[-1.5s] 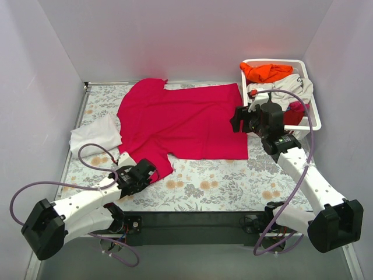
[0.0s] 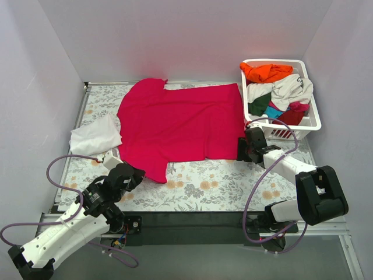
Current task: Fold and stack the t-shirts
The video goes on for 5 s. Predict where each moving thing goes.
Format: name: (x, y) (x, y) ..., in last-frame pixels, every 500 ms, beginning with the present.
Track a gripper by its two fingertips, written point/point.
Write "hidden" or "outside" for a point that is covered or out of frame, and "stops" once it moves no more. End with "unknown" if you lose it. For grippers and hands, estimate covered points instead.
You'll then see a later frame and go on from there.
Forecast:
robot's left gripper: (142, 172)/(144, 171) (142, 172)/(144, 170) (142, 171)/(144, 169) (143, 171)/(145, 170) (142, 171)/(144, 169) (145, 156)/(147, 155) (143, 136)/(145, 135) (144, 121)/(146, 120) (141, 113)/(143, 113) (137, 106)/(139, 105) (133, 102)/(135, 102)
robot's right gripper: (240, 156)/(251, 156) (241, 153)/(246, 154) (242, 160)/(244, 160) (246, 167)/(248, 167) (246, 168)/(248, 168) (243, 150)/(244, 150) (243, 144)/(245, 144) (244, 141)/(246, 141) (248, 139)/(250, 139) (249, 136)/(251, 136) (247, 136)/(249, 136)

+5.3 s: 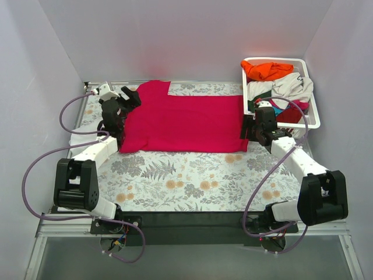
crimson t-shirt: (180, 121) (180, 121) (180, 121) (181, 121) (181, 121) (181, 121) (181, 121) (181, 126) (183, 134) (186, 137) (188, 137)
robot's left gripper: (122, 99)/(137, 92) (156, 118)/(170, 114) (161, 134)/(175, 130) (159, 142)/(173, 138) (155, 146)/(169, 142) (156, 131)/(171, 128) (158, 143)/(172, 139) (160, 152)/(174, 147) (159, 167)/(172, 162) (131, 170)/(146, 157) (119, 178)/(132, 165)
robot's right gripper: (242, 133)/(256, 135) (241, 143)/(252, 144) (243, 146)/(248, 146) (248, 146)/(250, 146) (254, 143)/(258, 143) (237, 138)/(244, 137) (226, 142)/(233, 141) (227, 148)/(234, 147) (232, 159)/(240, 159) (241, 160)/(251, 160) (241, 160)/(251, 160)

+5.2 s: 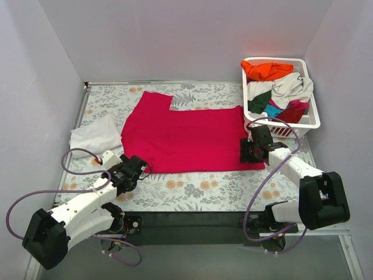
crimson t-shirt: (188, 137) (188, 137) (188, 137) (187, 137) (187, 138) (186, 138) (186, 138) (186, 138) (185, 144) (184, 152) (184, 156)
robot's left gripper: (119, 179)/(130, 168) (121, 178)/(126, 171) (123, 175)/(125, 173) (119, 173)/(120, 171) (116, 171)/(117, 168) (110, 163)/(119, 148) (146, 143)/(160, 135) (154, 149)/(168, 143) (153, 158)/(165, 150) (149, 168)/(160, 160) (149, 169)/(162, 160)
robot's right gripper: (240, 160)/(250, 159) (240, 160)/(250, 160) (240, 159)/(250, 159) (240, 160)/(250, 160) (241, 160)/(251, 160) (242, 158)/(252, 158) (235, 148)/(246, 147) (228, 155)/(238, 154) (225, 159)/(235, 158) (222, 171)/(233, 171) (227, 180)/(239, 181)

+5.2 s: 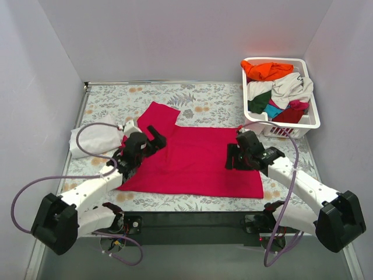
robot's left gripper: (148, 147)/(165, 138) (149, 106)/(164, 101) (150, 99)/(164, 97) (146, 105)/(158, 102) (149, 103)/(154, 102) (149, 105)/(150, 105) (133, 102)/(135, 101) (128, 104)/(129, 103) (123, 102)/(125, 101) (121, 103)/(123, 102) (120, 101)/(122, 101)
robot's right gripper: (226, 166)/(238, 166) (219, 145)/(231, 144) (219, 148)/(230, 147) (220, 151)/(232, 150) (221, 152)/(233, 150) (225, 149)/(237, 148) (228, 138)/(240, 137) (223, 138)/(233, 137) (214, 136)/(224, 135) (209, 136)/(220, 134) (221, 114)/(232, 113)

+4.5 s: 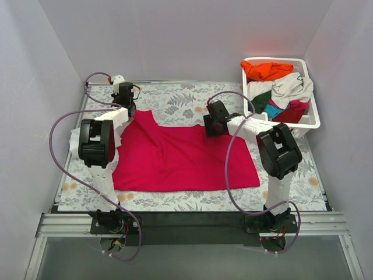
crimson t-shirt: (181, 156) (181, 156) (181, 156) (181, 156) (181, 156) (181, 156) (182, 157) (182, 160) (183, 164) stops
robot's left gripper: (121, 103)/(123, 102) (120, 101)/(122, 101) (120, 101)/(122, 100) (120, 100)/(122, 100) (120, 100)/(122, 99) (121, 101)/(123, 100) (121, 110)/(123, 109) (114, 121)/(116, 120) (107, 135)/(109, 133) (106, 143)/(107, 141) (102, 152)/(110, 142)
robot's right gripper: (210, 134)/(220, 132) (222, 115)/(233, 114) (227, 119)/(238, 118) (229, 120)/(235, 120) (231, 121)/(233, 121) (235, 127)/(237, 127) (237, 133)/(239, 133) (244, 142)/(246, 142) (246, 148)/(248, 148) (250, 155)/(252, 155) (246, 162)/(255, 161)

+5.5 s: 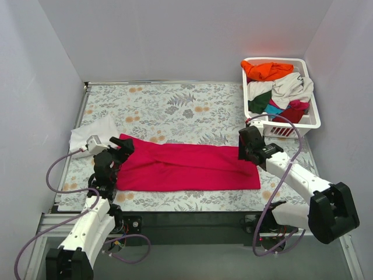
robot's right gripper: (243, 154)/(254, 154) (243, 156)/(252, 157) (245, 157)/(253, 157) (246, 158)/(248, 158) (251, 153)/(253, 153) (252, 154)/(259, 155) (244, 162)/(255, 163) (239, 172)/(251, 172) (244, 173)/(255, 173) (245, 171)/(253, 171) (247, 170)/(249, 170)

